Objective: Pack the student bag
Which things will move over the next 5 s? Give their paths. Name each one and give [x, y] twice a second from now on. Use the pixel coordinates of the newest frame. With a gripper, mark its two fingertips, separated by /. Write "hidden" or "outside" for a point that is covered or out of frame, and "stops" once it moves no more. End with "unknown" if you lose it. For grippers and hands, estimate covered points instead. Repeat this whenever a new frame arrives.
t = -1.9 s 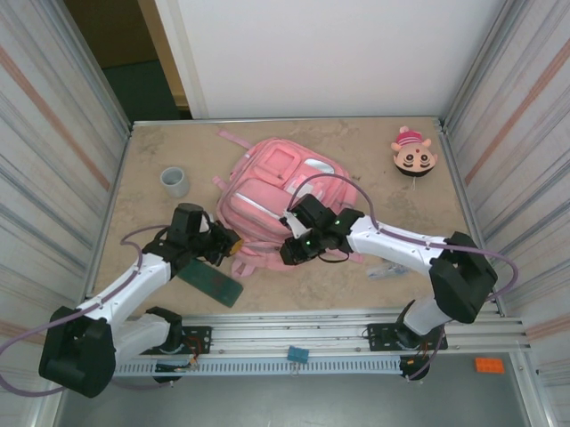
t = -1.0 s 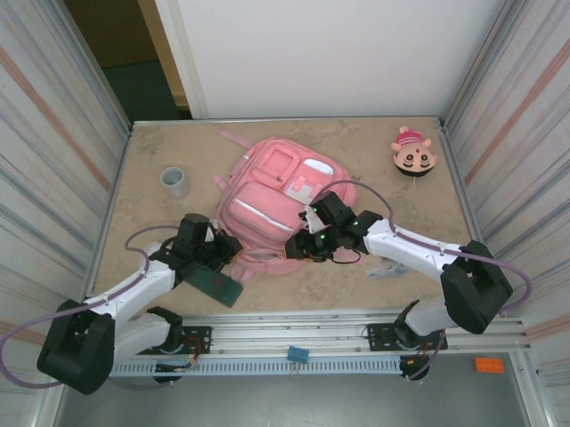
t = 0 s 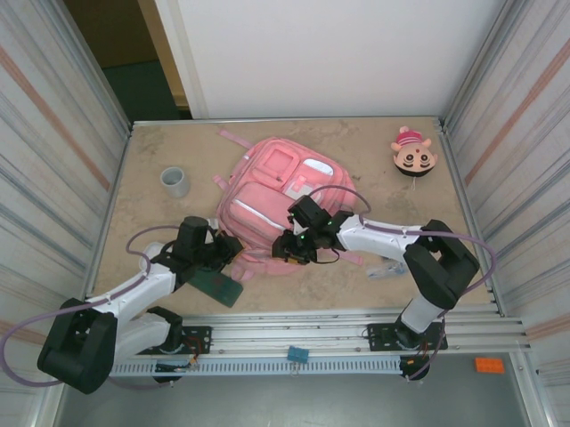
robot's left gripper: [246, 248]/[246, 247] [246, 248]/[246, 248] [246, 249]/[246, 248] [246, 249]/[246, 248] [245, 249]/[245, 248] [241, 251]/[242, 251] [241, 251]/[241, 251] [230, 224]/[245, 227] [254, 210]/[255, 237] [268, 217]/[260, 247] [271, 222]/[271, 224]
robot's right gripper: [274, 257]/[284, 260] [268, 247]/[277, 251] [273, 257]/[283, 262] [275, 254]/[280, 257] [276, 259]/[277, 260] [288, 253]/[288, 253] [265, 259]/[277, 260] [282, 248]/[296, 245] [296, 241]/[309, 237] [296, 241]/[309, 237] [306, 234]/[323, 236]

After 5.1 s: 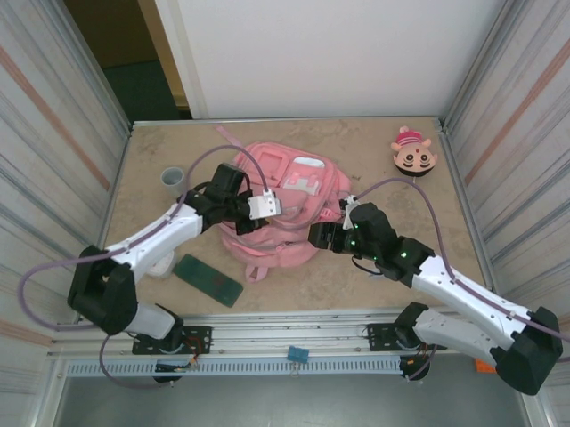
pink backpack: [281, 205] [275, 212] [274, 211] [271, 211] [269, 213] [268, 214] [268, 214] [269, 214] [267, 213] [268, 219] [267, 224]
robot's left gripper: [272, 216]/[272, 218] [271, 213]/[272, 214] [270, 209]/[270, 210] [270, 208]/[270, 209] [266, 204]/[270, 216] [275, 243]/[276, 267] [277, 253]/[277, 254] [279, 253]/[279, 253] [273, 248]/[273, 248] [268, 260]/[268, 260] [267, 257]/[268, 272]
robot's right gripper: [309, 232]/[325, 234] [290, 249]/[307, 246] [290, 259]/[306, 252] [301, 248]/[304, 247] [296, 254]/[298, 253] [290, 255]/[292, 255] [294, 253]/[295, 253] [294, 250]/[302, 248] [303, 244]/[304, 244] [327, 236]/[327, 236] [328, 220]/[335, 222]

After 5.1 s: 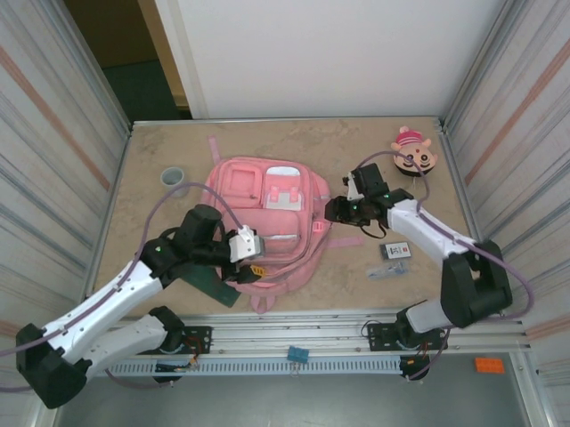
robot's left gripper: [265, 251]/[266, 272] [258, 227]/[262, 256] [266, 235]/[267, 247] [256, 233]/[256, 234] [255, 237]/[255, 238] [255, 237]/[255, 238] [255, 236]/[255, 237] [253, 232]/[254, 234] [251, 224]/[252, 225] [253, 222]/[253, 223] [251, 217]/[252, 218]
robot's right gripper: [327, 214]/[339, 216] [323, 223]/[338, 221] [323, 219]/[344, 216] [313, 222]/[334, 206] [314, 226]/[318, 207] [312, 227]/[312, 217] [307, 223]/[308, 216] [310, 213]/[311, 212] [305, 219]/[305, 219] [303, 230]/[305, 227] [307, 223]/[307, 222]

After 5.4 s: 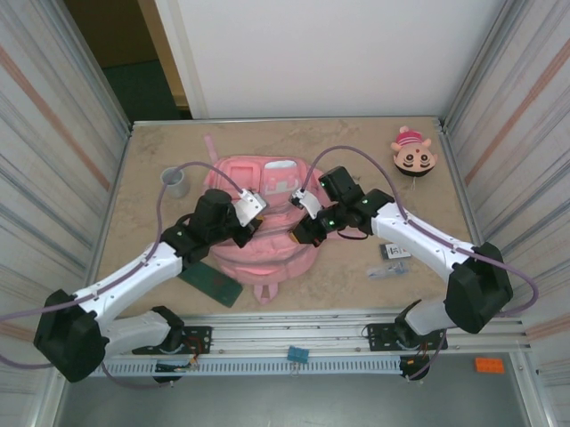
pink backpack: [266, 220] [269, 217] [269, 215] [271, 209] [269, 206] [273, 210] stops
robot's left gripper: [261, 215]/[262, 216] [272, 212]/[273, 213] [280, 206]/[281, 207] [284, 201]/[285, 201] [281, 196]/[282, 196] [284, 204]/[285, 205] [284, 210]/[284, 211] [265, 198]/[274, 205] [258, 242]/[269, 243] [269, 240]/[281, 240] [281, 234]/[286, 234]
robot's right gripper: [291, 236]/[291, 236] [315, 217]/[315, 217] [317, 201]/[318, 201] [298, 222]/[299, 222] [307, 217]/[318, 221] [305, 199]/[314, 209] [293, 195]/[301, 208] [294, 205]/[296, 207] [288, 202]/[290, 204] stops

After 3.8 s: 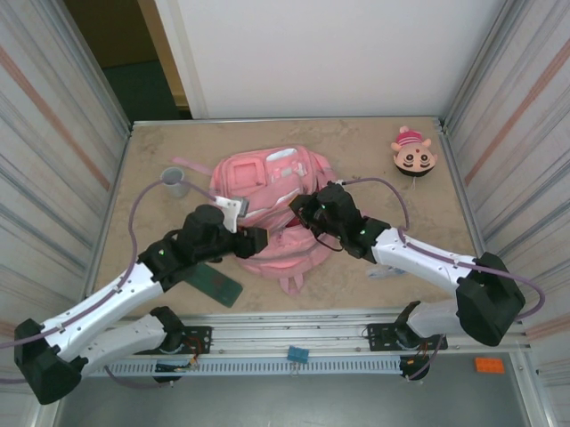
robot's left gripper: [259, 232]/[270, 235] [263, 241]/[275, 241] [281, 234]/[289, 235] [280, 234]/[281, 234] [251, 240]/[252, 240] [264, 238]/[264, 238] [243, 224]/[243, 224] [237, 210]/[237, 210] [225, 204]/[236, 204] [216, 210]/[229, 206] [209, 235]/[225, 223]
robot's right gripper: [291, 203]/[293, 205] [286, 202]/[288, 204] [286, 200]/[288, 203] [287, 202]/[288, 204] [296, 189]/[301, 198] [270, 204]/[276, 212] [287, 192]/[288, 193] [295, 180]/[296, 181] [295, 174]/[296, 175] [284, 170]/[285, 171] [288, 192]/[302, 202]

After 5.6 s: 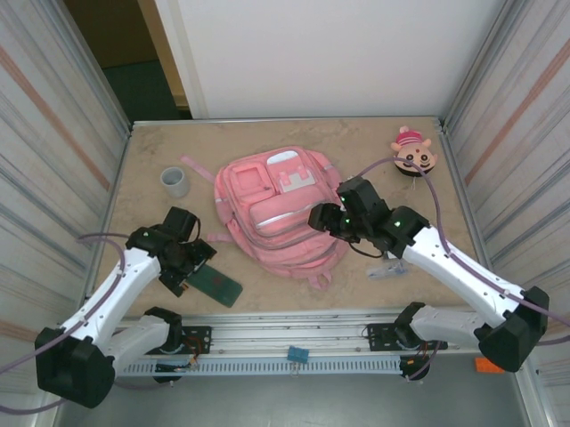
dark green pencil case: [208, 280] [208, 280] [210, 279] [221, 258] [234, 234] [245, 223] [267, 215] [348, 193] [367, 199] [372, 206] [379, 207]
robot's left gripper: [189, 285]/[211, 259] [195, 287]/[217, 263] [200, 284]/[215, 267] [213, 265]/[221, 244] [234, 239]/[235, 217] [242, 233]/[242, 211] [243, 236]/[245, 210] [245, 208]/[268, 209] [287, 210]/[299, 236] [295, 221]/[298, 227] [280, 178]/[281, 178]
robot's right gripper: [312, 220]/[329, 226] [306, 223]/[324, 228] [309, 220]/[327, 225] [294, 228]/[310, 232] [266, 244]/[281, 242] [259, 239]/[274, 236] [268, 232]/[274, 230] [365, 195]/[370, 198] [376, 210]/[380, 215] [377, 213]/[381, 219] [378, 218]/[382, 224]

